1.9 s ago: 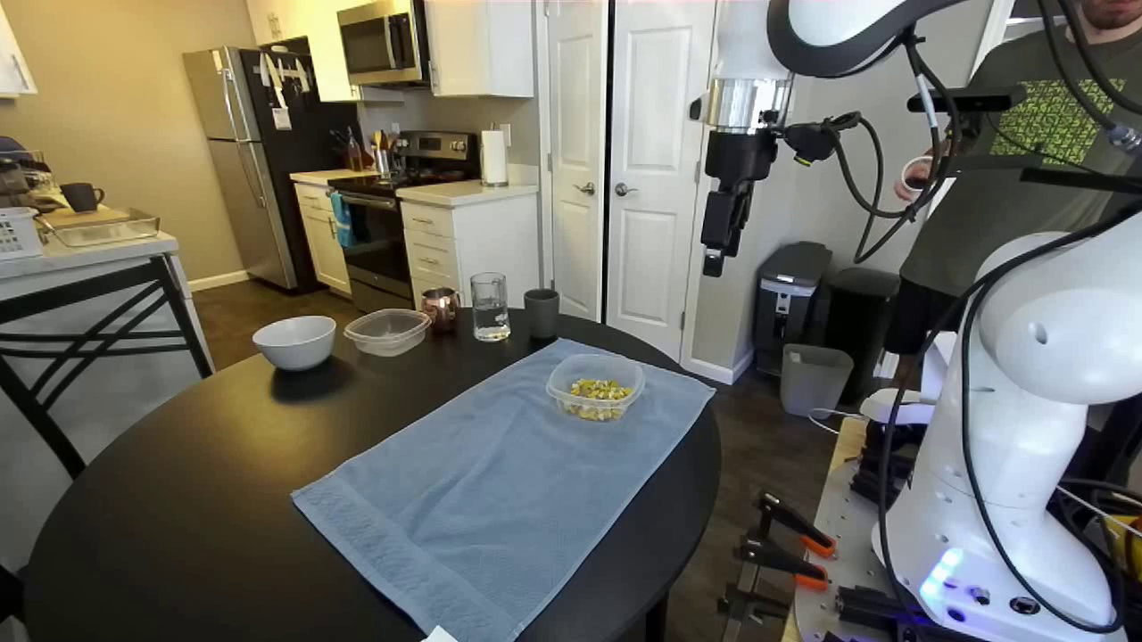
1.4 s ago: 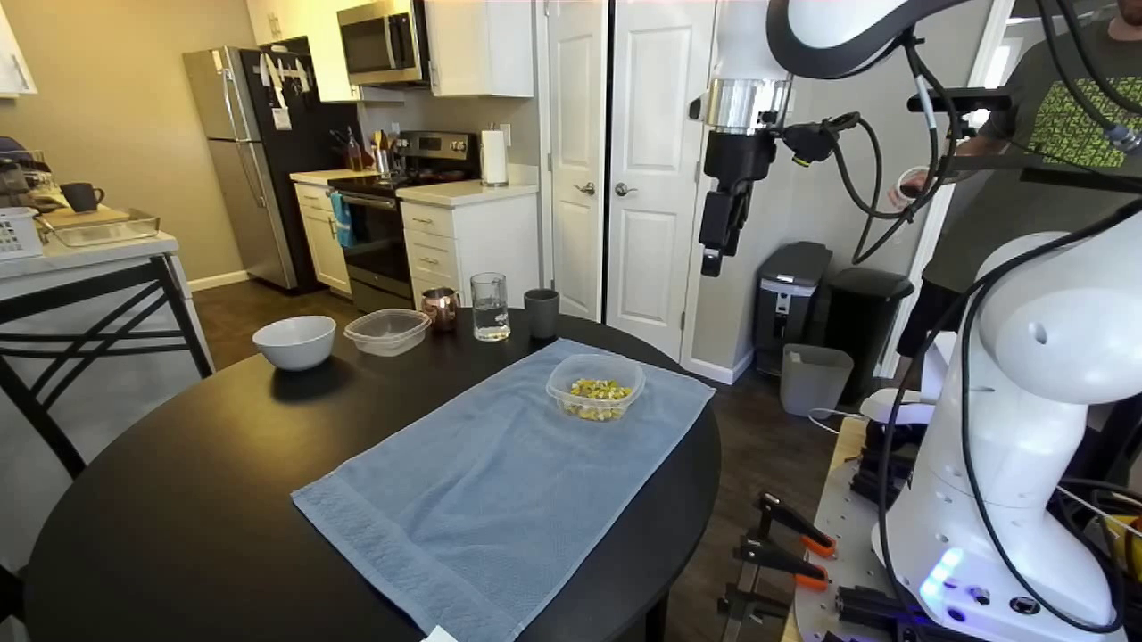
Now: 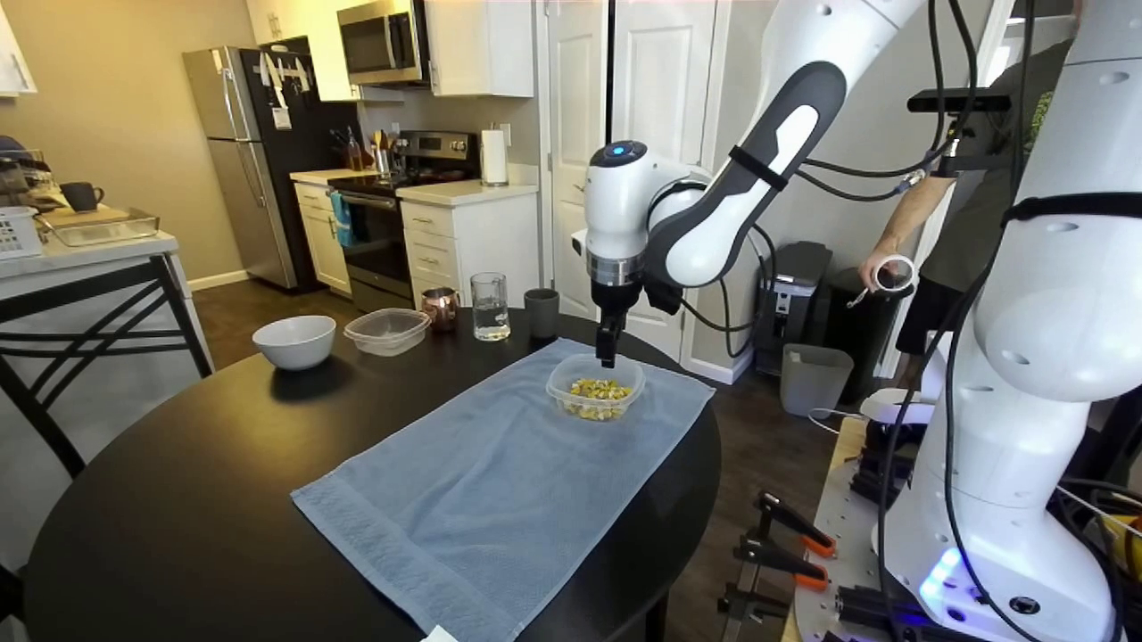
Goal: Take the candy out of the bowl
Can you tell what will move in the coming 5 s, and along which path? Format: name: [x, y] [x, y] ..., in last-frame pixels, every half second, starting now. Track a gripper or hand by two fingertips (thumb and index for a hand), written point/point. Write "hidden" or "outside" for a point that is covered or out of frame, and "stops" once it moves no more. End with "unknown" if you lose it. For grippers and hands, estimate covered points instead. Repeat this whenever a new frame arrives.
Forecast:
clear plastic bowl: [594, 387] [594, 387] [594, 387] [594, 387] [596, 385] [598, 379] [598, 365] [596, 360] [597, 356] [596, 352] [568, 341]
yellow wrapped candies: [596, 396] [596, 396] [596, 396] [596, 396] [597, 394] [599, 389] [596, 379] [594, 373] [594, 369] [593, 365] [569, 355]
human hand holding controller: [885, 269]/[867, 287] [887, 279]/[871, 297] [892, 278]/[875, 296] [890, 272]/[871, 291] [887, 269]/[868, 288] [885, 269]/[867, 287] [885, 268]/[867, 284] [883, 261]/[867, 277] [881, 247]/[865, 263] [880, 232]/[864, 248] [885, 211]/[866, 226]
gripper: [619, 329]/[609, 364] [606, 339]/[589, 379] [618, 372]/[596, 412] [614, 372]/[595, 413] [607, 364]/[595, 407] [610, 352]/[608, 396] [600, 330]/[605, 373] [604, 339]/[605, 366] [606, 359]/[605, 365] [605, 354]/[604, 356] [585, 331]/[584, 333]

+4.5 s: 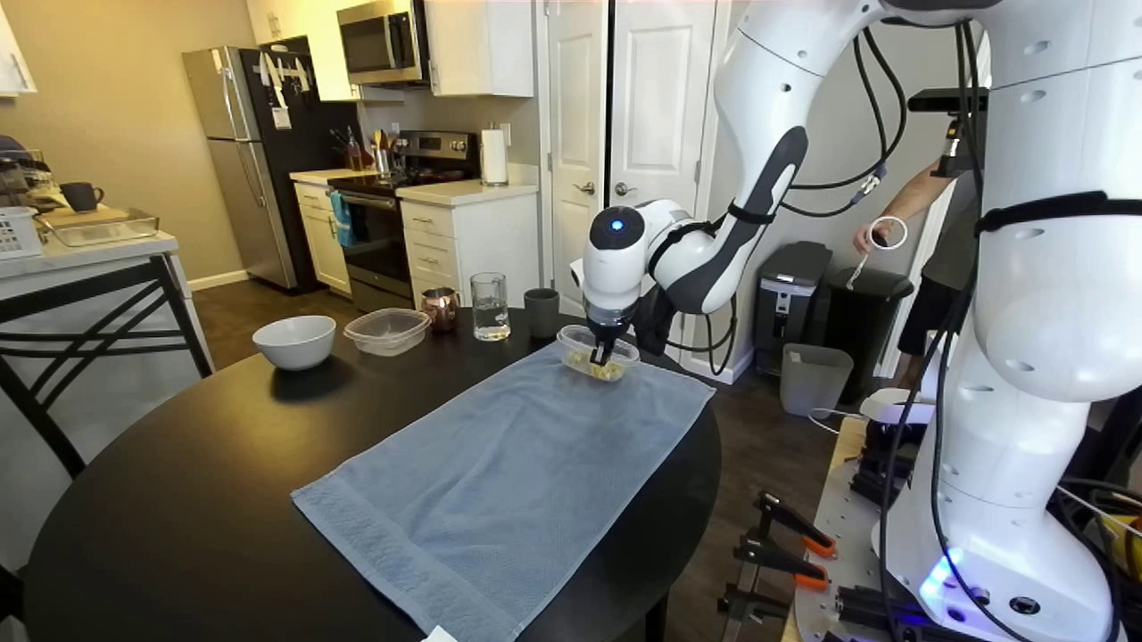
clear plastic bowl: [598, 353] [570, 341] [543, 330] [497, 328] [460, 341] [462, 337] [482, 318] [506, 318] [514, 301] [523, 285] [518, 268]
yellow wrapped candies: [594, 366] [571, 356] [547, 345] [511, 354] [471, 371] [472, 370] [507, 365] [544, 399] stops
human hand holding controller: [880, 234]/[864, 250] [885, 213]/[866, 228] [890, 192]/[869, 206] [914, 177]/[887, 193] [920, 181]/[895, 200] [934, 183]/[906, 201] [947, 201]/[921, 216] [957, 213]/[932, 227] [943, 227]/[919, 242] [928, 241]/[906, 257] [913, 254]/[892, 269]
gripper: [605, 354]/[604, 357] [588, 334]/[586, 335] [554, 313]/[553, 314] [509, 315]/[507, 316] [473, 323]/[471, 324] [479, 317]/[476, 317] [497, 304]/[495, 304] [523, 312]/[521, 312] [543, 249]/[541, 249] [543, 256]/[540, 256] [533, 278]/[531, 278]

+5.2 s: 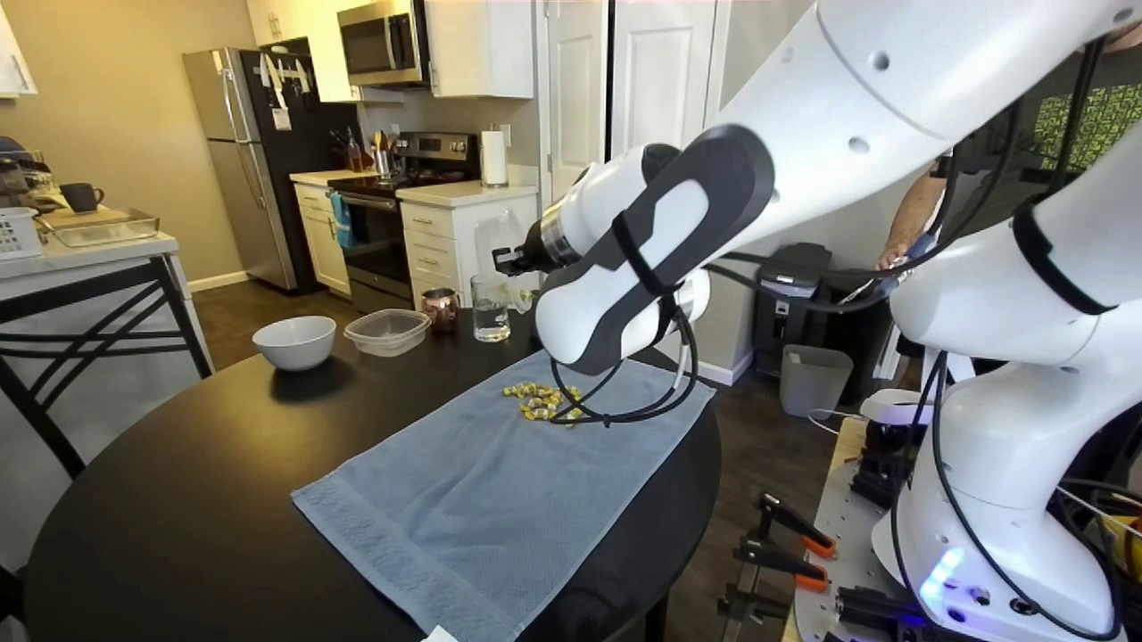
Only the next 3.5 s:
clear plastic bowl: [509, 262] [466, 251] [475, 273] [481, 198] [495, 238] [502, 305] [497, 336] [492, 367]
gripper: [512, 270]/[510, 270] [473, 278]/[470, 278] [481, 306]/[479, 307] [485, 228]/[482, 228] [497, 257]/[494, 257] [507, 326]/[504, 327] [497, 332]/[489, 335] [512, 328]/[479, 337]

